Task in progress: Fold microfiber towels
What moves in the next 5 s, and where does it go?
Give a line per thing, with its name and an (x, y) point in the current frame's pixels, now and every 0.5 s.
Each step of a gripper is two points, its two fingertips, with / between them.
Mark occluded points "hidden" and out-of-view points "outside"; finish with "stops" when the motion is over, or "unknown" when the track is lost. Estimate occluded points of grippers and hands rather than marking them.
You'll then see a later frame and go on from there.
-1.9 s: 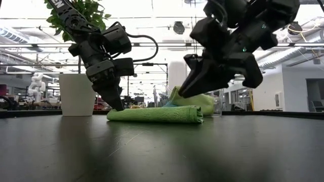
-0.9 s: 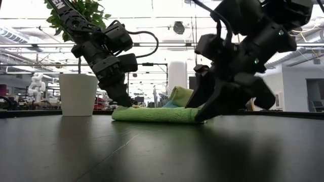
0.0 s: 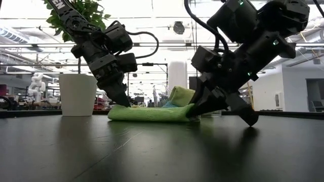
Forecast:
rolled green microfiber towel: (154, 113) (159, 108) (161, 104) (162, 102) (165, 101) (165, 97) (165, 80) (175, 45) (180, 59) (183, 71) (183, 81)
left gripper: (128, 108)/(130, 107) (134, 105)/(137, 104) (134, 101)/(139, 96) (133, 104)/(138, 97) (135, 115)/(140, 105) (139, 105)/(142, 98) (144, 79)/(145, 76) (156, 44)/(157, 42) (163, 58)/(165, 56) (168, 70)/(170, 69) (168, 78)/(170, 77)
right gripper: (187, 116)/(187, 109) (184, 98)/(185, 93) (182, 88)/(184, 84) (181, 84)/(183, 80) (181, 83)/(182, 79) (183, 84)/(184, 81) (185, 71)/(186, 68) (196, 38)/(197, 35) (199, 51)/(200, 48) (200, 64)/(201, 62) (199, 75)/(200, 73)

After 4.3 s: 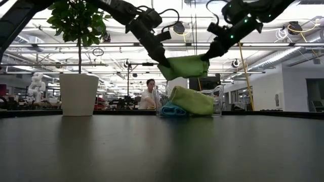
rolled green microfiber towel: (184, 67) (183, 79) (183, 84) (184, 88) (185, 92) (182, 93) (182, 96) stops
left gripper: (168, 67)/(170, 66) (168, 76)/(170, 75) (168, 82)/(170, 80) (169, 87)/(171, 85) (170, 91)/(172, 89) (166, 88)/(169, 86) (169, 75)/(171, 73) (171, 28)/(173, 27) outside outside outside
right gripper: (201, 59)/(202, 57) (199, 72)/(200, 70) (200, 80)/(201, 78) (201, 84)/(202, 82) (201, 86)/(203, 84) (207, 90)/(204, 87) (207, 77)/(206, 75) (200, 48)/(199, 46) (199, 22)/(199, 20) outside (239, 3)/(239, 2)

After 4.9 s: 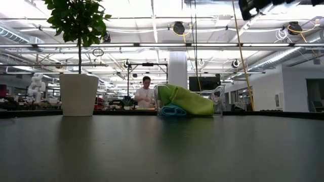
left gripper: outside outside (76, 9)/(77, 7) (84, 9)/(85, 7) (72, 18)/(73, 16) (69, 22)/(70, 20) (72, 30)/(73, 28) (70, 30)/(71, 28) (74, 36)/(75, 34) (74, 41)/(75, 39) (76, 50)/(77, 48)
right gripper: (239, 2)/(239, 0) (239, 9)/(239, 7) (239, 16)/(239, 13) (239, 21)/(239, 19) (250, 20)/(250, 18) (251, 47)/(250, 44) (253, 38)/(253, 36) (258, 38)/(258, 35) (260, 37)/(260, 35) (258, 38)/(258, 36) (251, 47)/(251, 45)

